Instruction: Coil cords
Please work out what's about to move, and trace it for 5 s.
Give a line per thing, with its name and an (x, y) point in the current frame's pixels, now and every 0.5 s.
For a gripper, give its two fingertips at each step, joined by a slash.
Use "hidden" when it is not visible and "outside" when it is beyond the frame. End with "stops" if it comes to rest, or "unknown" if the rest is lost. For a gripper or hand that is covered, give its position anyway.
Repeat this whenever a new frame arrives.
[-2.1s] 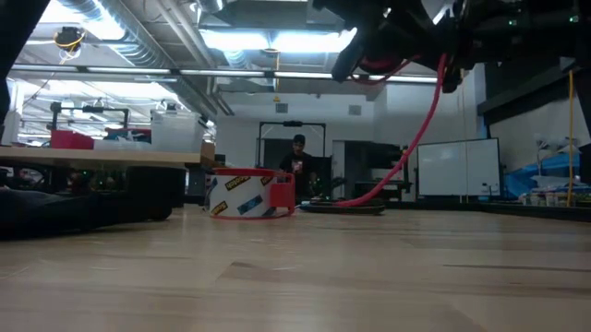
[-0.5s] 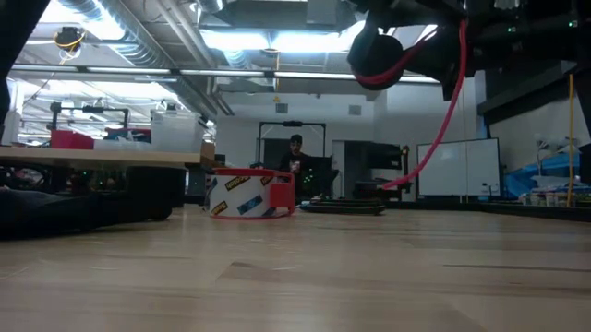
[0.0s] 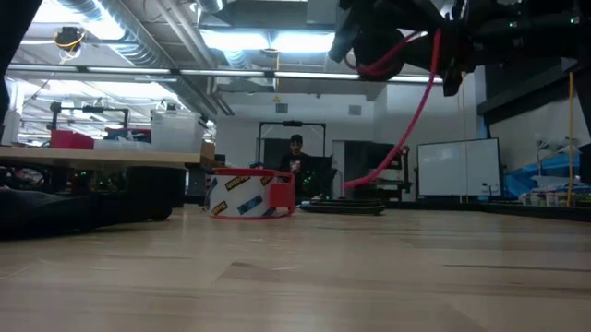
red cord: (423, 92) (391, 111) (397, 114) (432, 95) (441, 79) (435, 66) (422, 63) (404, 65) (363, 56) (327, 47) (305, 52)
black spool: (379, 55) (380, 53) (385, 27) (386, 17) (381, 33) (376, 47) (376, 56) (375, 62) (376, 44) (379, 21) (385, 6)
robot's left gripper: (442, 29)/(442, 29) (415, 60)/(415, 60) (419, 57)/(419, 57) (451, 16)/(451, 16) outside outside outside outside outside outside (331, 11)/(331, 11)
robot's right gripper: (392, 54)/(392, 55) (392, 54)/(392, 55) (394, 24)/(394, 25) (400, 18)/(400, 19) (394, 31)/(394, 32) (390, 51)/(390, 52) (387, 55)/(388, 55) (388, 62)/(388, 62) (387, 44)/(387, 44) (392, 22)/(392, 22) outside

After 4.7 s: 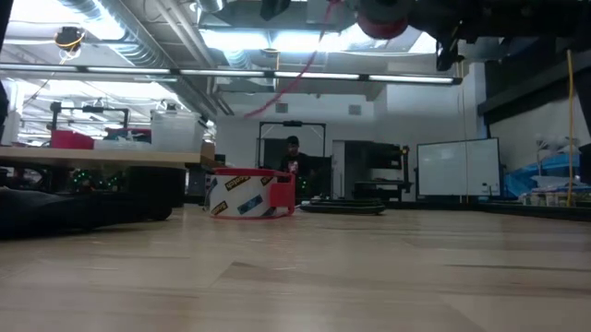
red cord: (318, 44) (297, 57) (307, 65) (331, 72) (364, 86) (386, 81) (322, 85) (394, 75) (385, 80) (377, 84) (354, 86)
black spool: (381, 13) (388, 2) hidden hidden (393, 3) (393, 1) hidden hidden hidden (425, 1) hidden
robot's left gripper: (340, 3)/(340, 3) (329, 6)/(329, 6) (341, 6)/(341, 6) (355, 27)/(355, 27) (382, 45)/(383, 45) (383, 66)/(390, 63) (322, 82)/(324, 81) (235, 33)/(236, 33) (172, 72)/(172, 72) (219, 107)/(219, 107) (270, 111)/(270, 111)
robot's right gripper: (396, 13)/(396, 14) outside outside outside outside outside outside outside outside outside outside

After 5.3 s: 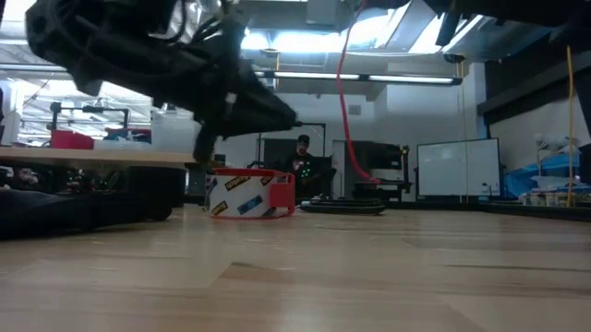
red cord: (340, 87) (340, 79) (338, 77) (337, 76) (352, 70) (397, 57) (429, 37) (429, 30) (395, 48) (397, 50) (399, 57)
black spool: (386, 1) hidden hidden hidden hidden (384, 4) (375, 35) (377, 48) (374, 54) (371, 55) (371, 64)
robot's left gripper: (293, 127)/(297, 120) (345, 122)/(355, 113) (348, 125)/(354, 121) (351, 123)/(351, 123) (368, 112)/(368, 112) (415, 78)/(415, 78) (447, 33)/(447, 33) (455, 14)/(455, 14) outside outside outside
robot's right gripper: outside outside outside outside outside outside (388, 23)/(388, 23) (386, 41)/(387, 42) (383, 47)/(384, 48) (379, 45)/(379, 45) (377, 52)/(377, 53)

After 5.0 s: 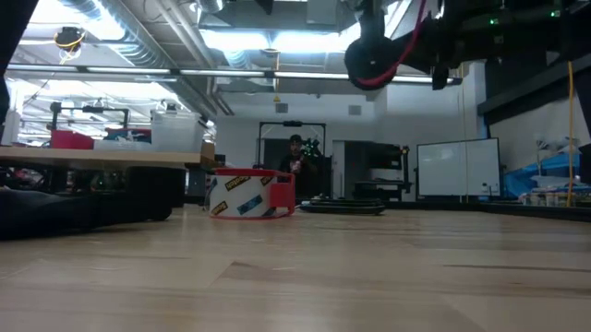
red cord: (399, 57) (399, 55) (397, 57) (393, 55) (392, 54) (390, 52) (388, 49) (391, 47) (400, 45) (391, 45) (380, 42)
black spool: (371, 64) (372, 59) (371, 60) (372, 59) (372, 56) (372, 53) (373, 52) (372, 47) (372, 39) (370, 44) (366, 45)
robot's right gripper: (377, 52)/(377, 53) (376, 50)/(376, 51) (377, 47)/(377, 48) (377, 49)/(377, 50) (377, 48)/(377, 49) (376, 45)/(376, 45) (377, 44)/(377, 44) (377, 43)/(376, 44) (377, 30)/(377, 30) (375, 37)/(375, 38) (370, 43)/(370, 44)

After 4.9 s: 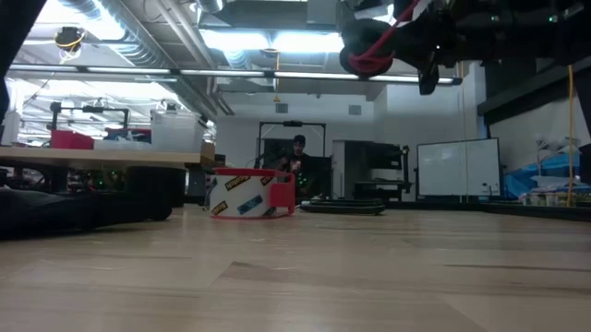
red cord: (380, 44) (377, 33) (401, 29) (427, 37) (442, 40) (438, 30) (434, 20) (418, 33) (401, 45) (392, 53) (391, 49)
black spool: (367, 49) (366, 31) (364, 41) (368, 27) (371, 19) (372, 31) (372, 42) (371, 49) (371, 56) (368, 60) (366, 51)
robot's left gripper: outside outside outside (431, 31)/(431, 31) (437, 40)/(437, 40) (464, 43)/(464, 43) outside outside outside outside outside
robot's right gripper: (370, 46)/(370, 47) (371, 30)/(371, 30) (371, 33)/(371, 34) (376, 25)/(377, 25) (388, 3)/(389, 3) (386, 10)/(386, 10) (376, 29)/(377, 29) (374, 40)/(374, 40) (372, 44)/(372, 44) (366, 44)/(367, 44) (360, 37)/(360, 38)

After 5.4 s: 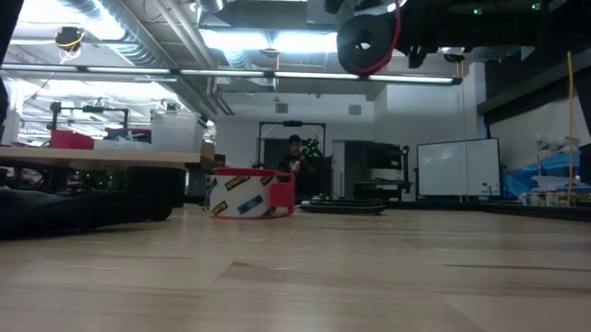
red cord: (390, 46) (386, 42) (349, 72) (337, 80) (369, 62) (395, 59) (401, 65) (407, 68) (411, 66) (409, 62) (404, 63)
black spool: (365, 44) (364, 41) (365, 31) (376, 17) (407, 4) (433, 2) (441, 2) (439, 1) (438, 1) hidden hidden
robot's left gripper: outside outside outside (274, 41)/(275, 39) (290, 102)/(296, 100) (363, 103)/(375, 102) (405, 103)/(420, 105) (400, 84)/(413, 85) (424, 75)/(429, 75) (422, 79)/(424, 79) (417, 83)/(420, 83)
robot's right gripper: (358, 28)/(358, 28) (358, 25)/(358, 26) (359, 20)/(359, 20) outside outside outside outside outside outside stops

